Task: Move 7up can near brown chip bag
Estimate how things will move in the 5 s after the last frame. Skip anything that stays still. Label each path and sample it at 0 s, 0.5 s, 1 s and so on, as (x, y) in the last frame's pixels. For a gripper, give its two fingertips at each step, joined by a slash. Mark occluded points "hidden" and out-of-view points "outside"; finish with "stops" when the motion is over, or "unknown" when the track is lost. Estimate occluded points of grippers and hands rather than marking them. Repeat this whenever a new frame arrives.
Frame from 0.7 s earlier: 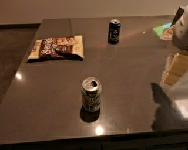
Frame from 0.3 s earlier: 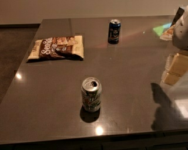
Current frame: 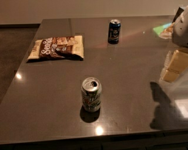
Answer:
silver-green 7up can: (91, 95) (91, 95) (91, 95) (91, 95) (91, 95) (91, 95) (91, 95) (91, 94) (90, 90) (92, 75) (94, 62)
robot gripper: (162, 83)/(160, 36) (146, 85)/(144, 38) (129, 91)/(126, 44) (115, 99)/(111, 51) (105, 104)/(100, 55) (101, 108)/(95, 58) (95, 109)/(91, 64) (91, 106)/(88, 71) (86, 98)/(86, 76) (87, 81)/(90, 61) (87, 65)/(91, 49)

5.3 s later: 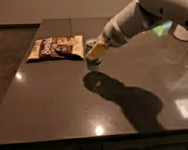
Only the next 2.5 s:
silver-green 7up can: (94, 54) (91, 50) (89, 48) (87, 49) (87, 50) (88, 52)
robot gripper: (87, 57)/(92, 42) (84, 52)/(89, 39) (81, 50)/(87, 37) (79, 49)/(85, 38) (79, 51)/(85, 40) (76, 59)/(89, 38)

